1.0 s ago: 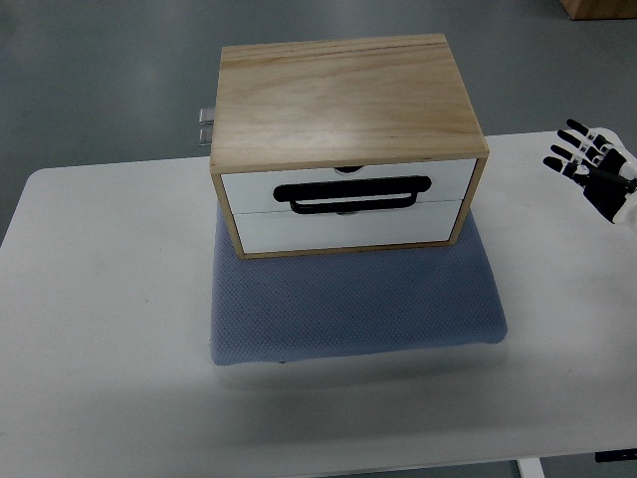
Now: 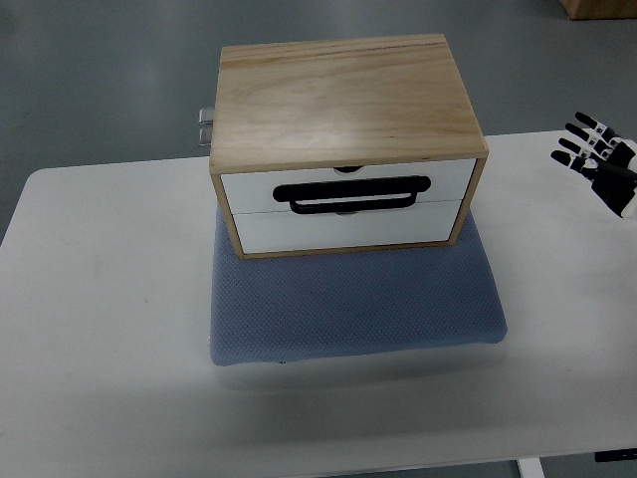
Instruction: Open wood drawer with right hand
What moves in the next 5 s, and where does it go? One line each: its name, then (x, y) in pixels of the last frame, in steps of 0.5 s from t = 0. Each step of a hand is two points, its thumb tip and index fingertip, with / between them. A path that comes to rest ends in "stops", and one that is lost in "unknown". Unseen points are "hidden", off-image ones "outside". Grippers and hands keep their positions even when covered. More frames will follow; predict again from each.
white-fronted wooden drawer with black handle: (348, 186) (348, 186) (348, 186) (348, 186) (348, 186) (348, 186) (348, 186) (348, 186) (349, 188) (349, 194) (352, 205)
black and white robot hand: (552, 154)/(577, 115) (566, 136)/(590, 91) (575, 91)/(591, 37) (568, 64)/(549, 15) (494, 163)/(433, 78) (451, 223)/(375, 149) (411, 242)/(336, 178) (388, 238)/(332, 173) (390, 252)/(338, 188) (399, 270)/(343, 209) (411, 296)/(342, 237)

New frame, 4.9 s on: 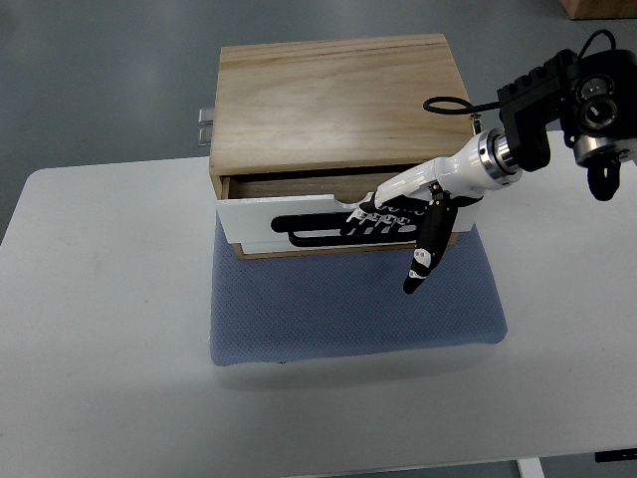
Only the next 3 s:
white-fronted wooden drawer with black handle: (351, 203) (354, 215) stops
black and white robot hand: (408, 291)/(341, 232) (423, 318)/(346, 260) (428, 310)/(349, 249) (385, 241)/(300, 169) (451, 166)/(410, 113) (517, 91)/(519, 56) (556, 47)/(584, 23)

